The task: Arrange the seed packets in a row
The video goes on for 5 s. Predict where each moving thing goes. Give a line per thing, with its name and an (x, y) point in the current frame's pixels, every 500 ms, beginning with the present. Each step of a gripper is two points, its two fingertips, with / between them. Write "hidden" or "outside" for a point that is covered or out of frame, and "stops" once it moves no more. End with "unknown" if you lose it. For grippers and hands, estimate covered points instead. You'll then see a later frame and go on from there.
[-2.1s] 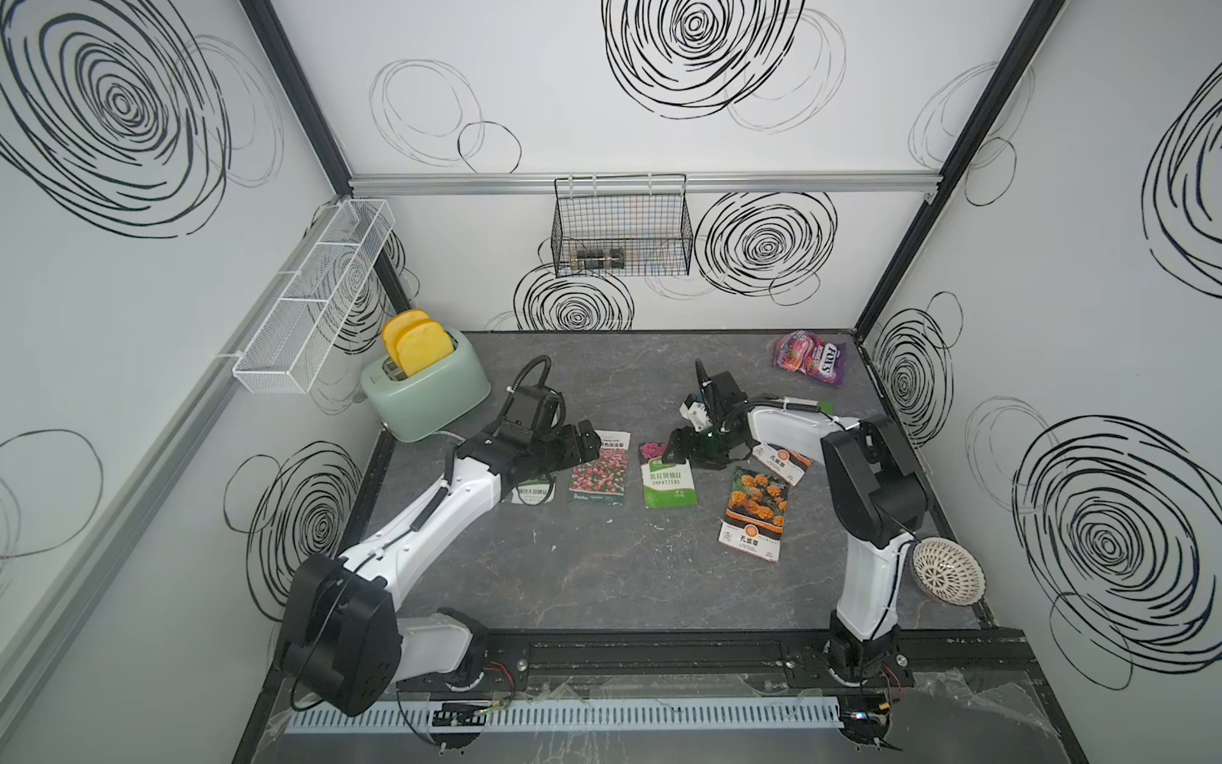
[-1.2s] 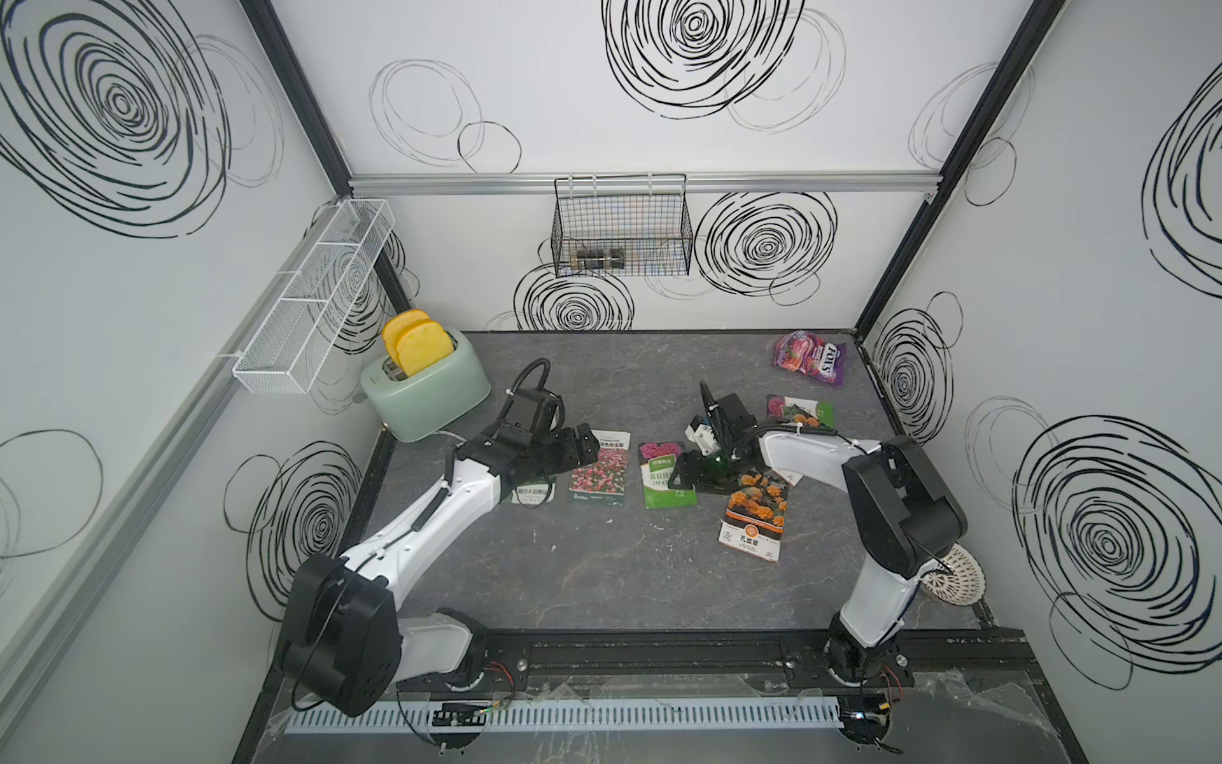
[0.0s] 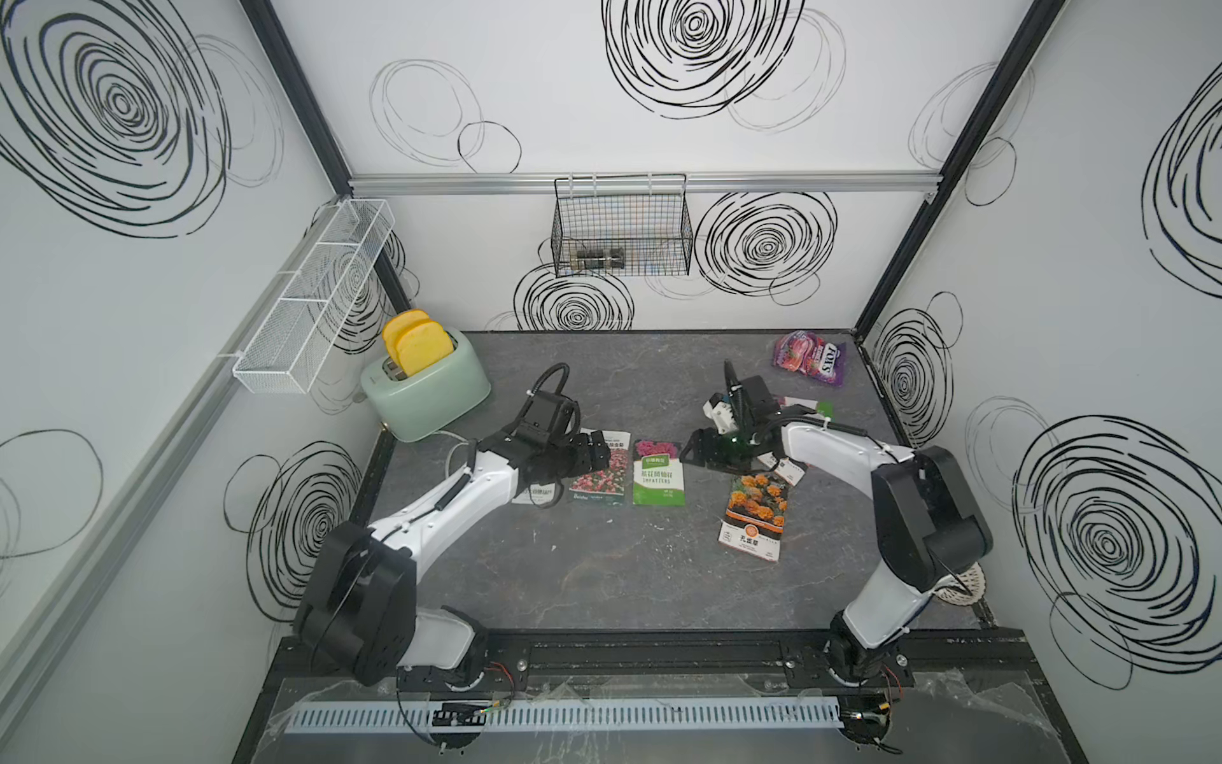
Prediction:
left gripper: (609, 464)/(605, 439) (661, 447)/(657, 424) (665, 440)/(660, 419) (661, 436)/(656, 415) (659, 432)/(653, 413) (667, 430)/(662, 410) (673, 428)/(668, 409) (671, 429)/(665, 410) (674, 423)/(668, 404) (681, 414)/(675, 395) (698, 416)/(693, 396)
right gripper: (682, 458)/(693, 435) (720, 447)/(735, 424) (742, 440)/(758, 420) (748, 437)/(766, 418) (748, 437)/(766, 418) (754, 434)/(772, 415) (760, 430)/(779, 411) (765, 428)/(784, 409) (770, 423)/(789, 405) (778, 416)/(795, 398) (776, 402)/(794, 386)

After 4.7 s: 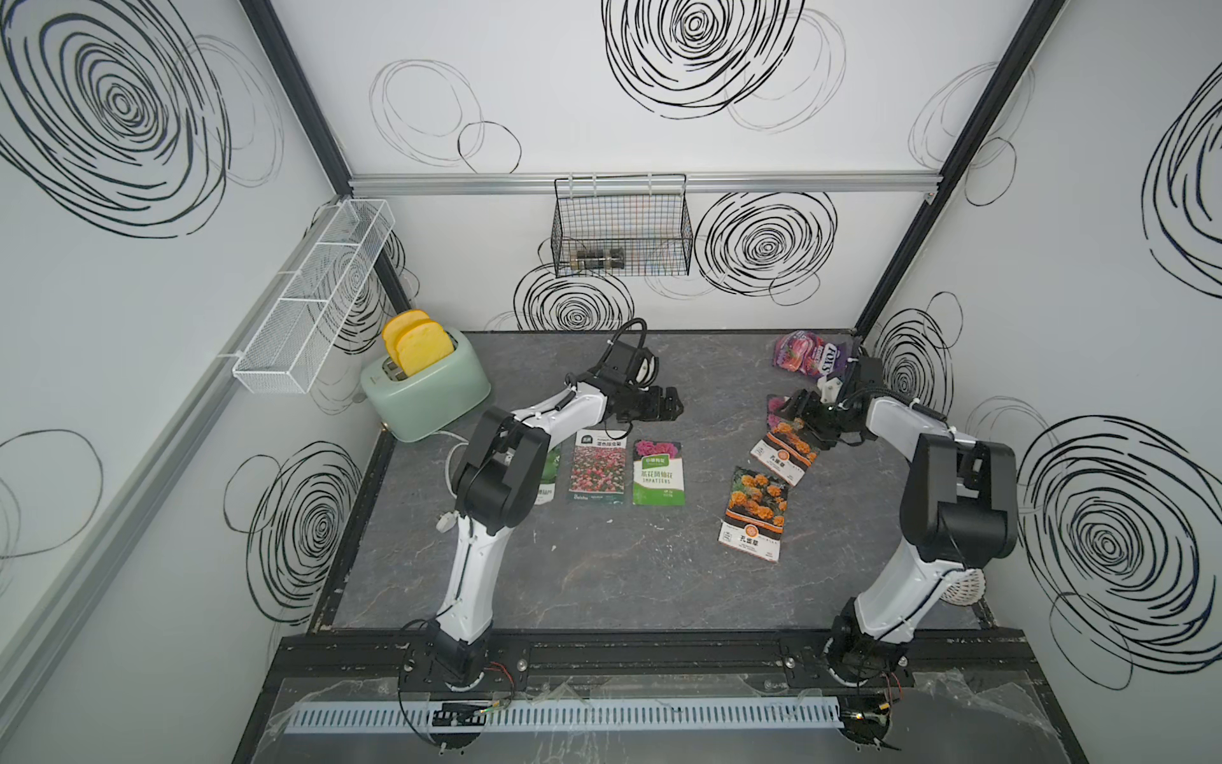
green and pink seed packet: (800, 413) (797, 414) (795, 431) (796, 444) (796, 447) (785, 447) (772, 450) (770, 450) (755, 418) (711, 381) (690, 376)
orange marigold seed packet: (791, 447) (796, 444) (812, 472) (821, 491) stops
left gripper: (684, 411)/(678, 392) (708, 419)/(702, 400) (720, 422)/(713, 403) (746, 440)/(740, 421) (778, 463)/(775, 444) (775, 460)/(771, 441) (760, 455)/(756, 438) (755, 450)/(752, 439) (741, 419)/(739, 411) (698, 387)/(696, 379) (675, 385)/(673, 376)
right gripper: (781, 413)/(798, 395) (773, 395)/(791, 380) (766, 407)/(786, 390) (784, 415)/(805, 398) (808, 411)/(829, 395) (789, 420)/(810, 403) (779, 419)/(800, 402) (773, 414)/(794, 398) (790, 395)/(797, 375) (778, 395)/(768, 375) (748, 408)/(734, 390)

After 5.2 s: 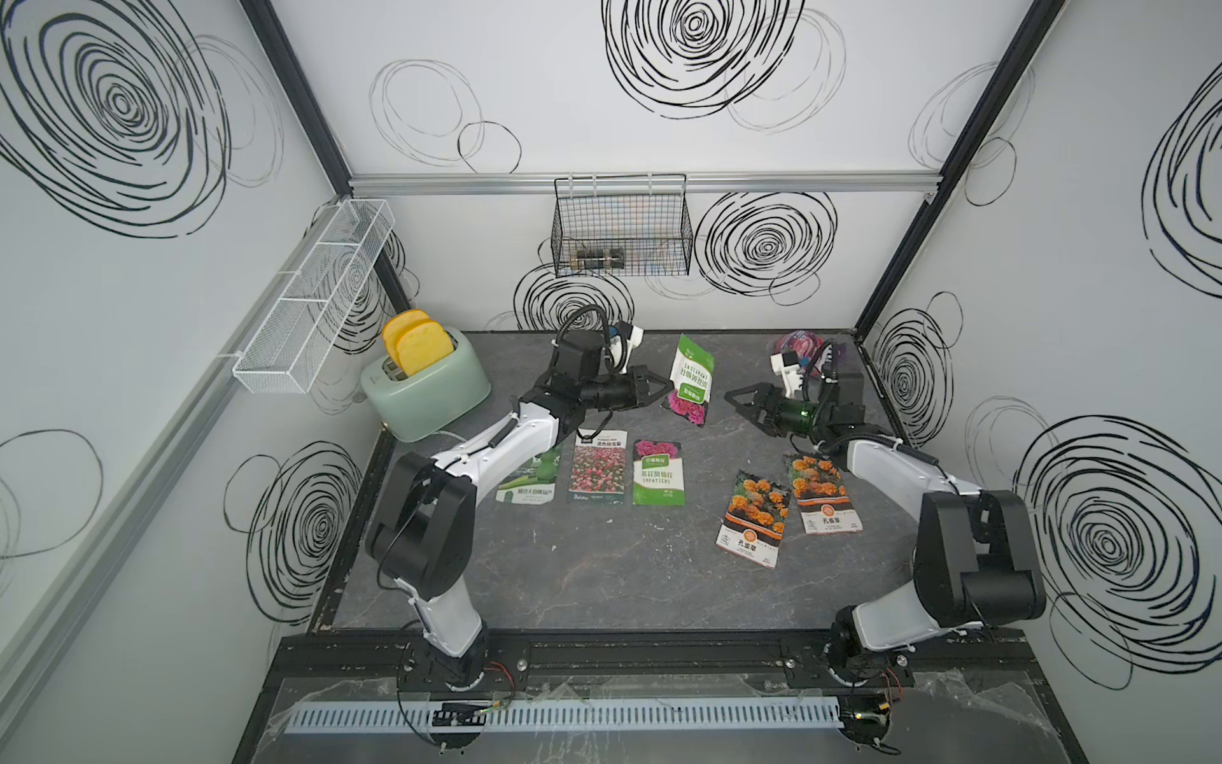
green and pink seed packet: (691, 380) (691, 382) (696, 379) (700, 376) (698, 385) (695, 407) (691, 409) (678, 389) (682, 361) (679, 371) (673, 385)
left gripper: (674, 390)/(672, 380) (676, 390)/(674, 382) (681, 386)/(679, 380) (685, 385)/(684, 378) (682, 385)/(680, 378) (674, 384)/(670, 376) (680, 392)/(676, 384) (661, 381)/(658, 374) (658, 361)/(652, 355) (648, 364)/(648, 354) (622, 368)/(636, 347)
right gripper: (739, 411)/(726, 393) (739, 411)/(726, 392) (724, 403)/(714, 387) (715, 394)/(709, 383) (707, 397)/(704, 390) (705, 414)/(703, 409) (697, 414)/(697, 409) (720, 405)/(707, 390) (714, 397)/(704, 384) (706, 392)/(701, 383) (702, 398)/(698, 392)

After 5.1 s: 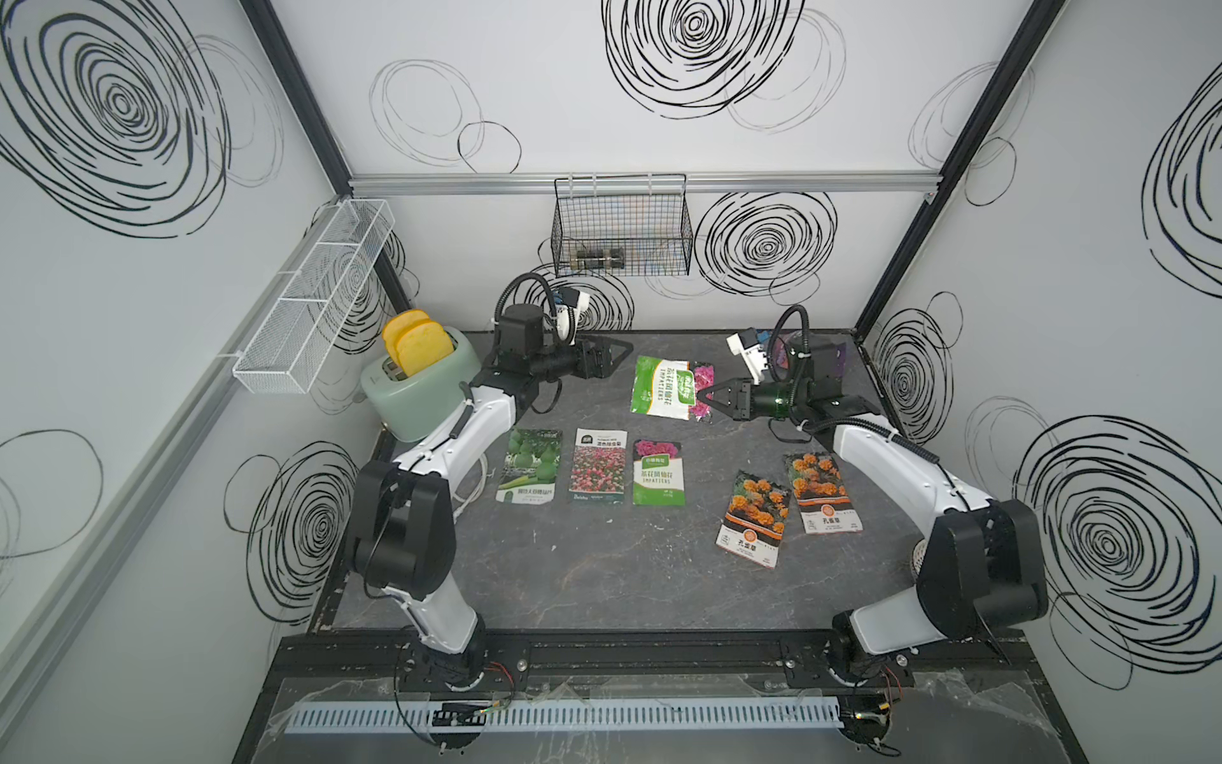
green and pink seed packet: (672, 388) (664, 416) (658, 425) (656, 428) (665, 423) (695, 420) (705, 455) (711, 464) (722, 473) (720, 475) (710, 474)
left gripper: (617, 369)/(634, 346) (629, 396)/(642, 381) (640, 412)/(646, 402) (647, 421)/(649, 413) (654, 420)/(653, 410) (685, 420)/(682, 409) (695, 455)/(691, 441) (703, 463)/(700, 451) (713, 473)/(711, 460) (719, 469)/(714, 453) (721, 459)/(712, 440)
right gripper: (701, 399)/(697, 393) (692, 421)/(690, 414) (689, 429)/(686, 418) (704, 426)/(696, 410) (736, 422)/(720, 402) (731, 481)/(714, 466) (735, 504)/(720, 491) (754, 500)/(736, 483) (774, 489)/(757, 470) (779, 484)/(761, 466) (770, 486)/(752, 469)

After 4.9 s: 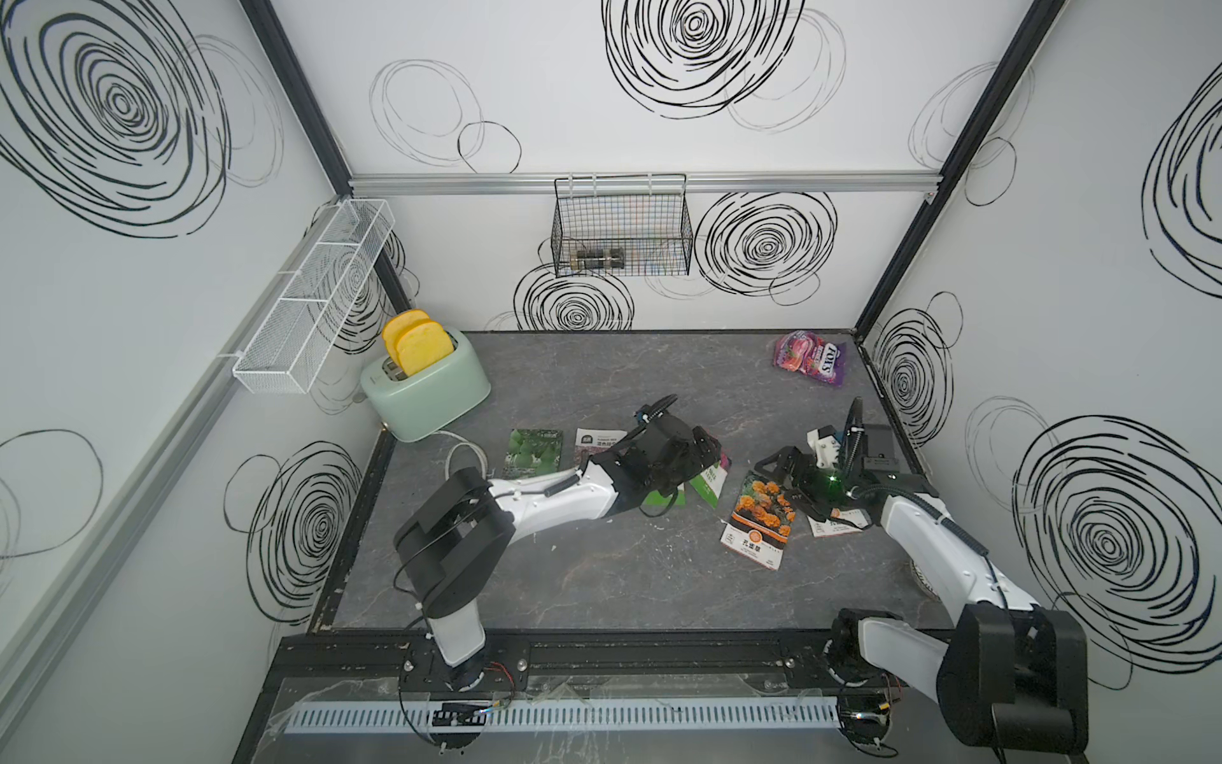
orange marigold seed packet: (760, 521) (760, 521) (771, 518) (783, 518) stops
left gripper: (720, 456)/(710, 437) (729, 476)/(724, 458) (729, 476)/(724, 458) (734, 485)/(730, 466) (742, 494)/(737, 472) (745, 495)/(738, 471) (738, 504)/(735, 477) (711, 505)/(708, 476) (674, 501)/(671, 472) (637, 496)/(633, 468) (624, 495)/(621, 465)
right gripper: (773, 483)/(754, 466) (750, 502)/(735, 489) (769, 495)/(752, 481) (775, 478)/(770, 464) (768, 457)/(783, 440) (746, 446)/(766, 425) (730, 446)/(748, 426) (720, 451)/(733, 430) (709, 456)/(715, 433) (699, 462)/(697, 436) (690, 456)/(687, 430)

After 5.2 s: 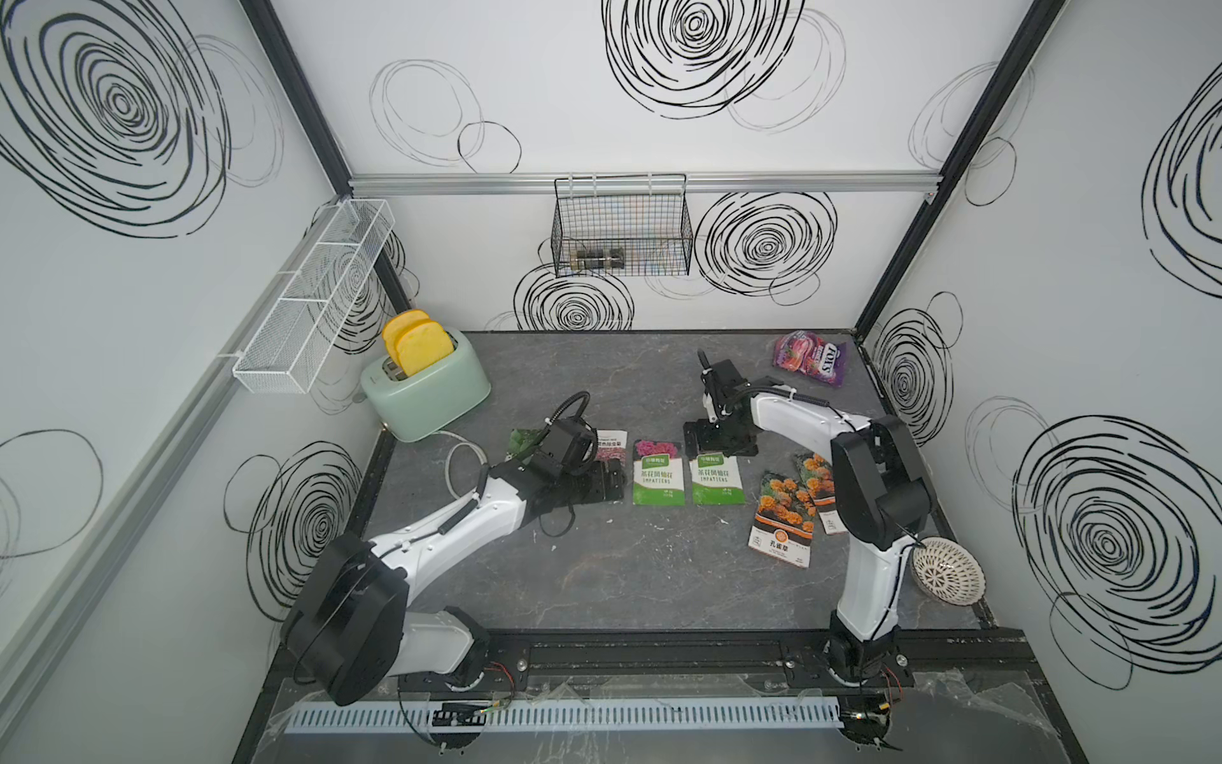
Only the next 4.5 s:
orange marigold seed packet: (785, 518) (785, 518) (785, 518) (784, 501) (781, 478) (779, 464) stops
orange marigold seed packet: (838, 493) (838, 493) (838, 493) (838, 483) (837, 467) (835, 456) stops
left gripper: (624, 495)/(621, 464) (651, 491)/(649, 462) (680, 508)/(680, 481) (681, 507)/(682, 481) (684, 504)/(685, 478) (717, 507)/(723, 482) (765, 512)/(776, 492) (778, 513)/(788, 494) (778, 505)/(787, 486) (775, 499)/(785, 479)
right gripper: (687, 453)/(685, 426) (737, 437)/(747, 409) (750, 504)/(760, 478) (748, 486)/(754, 460) (746, 463)/(749, 436) (767, 425)/(782, 402) (782, 422)/(804, 400) (788, 431)/(808, 408) stops

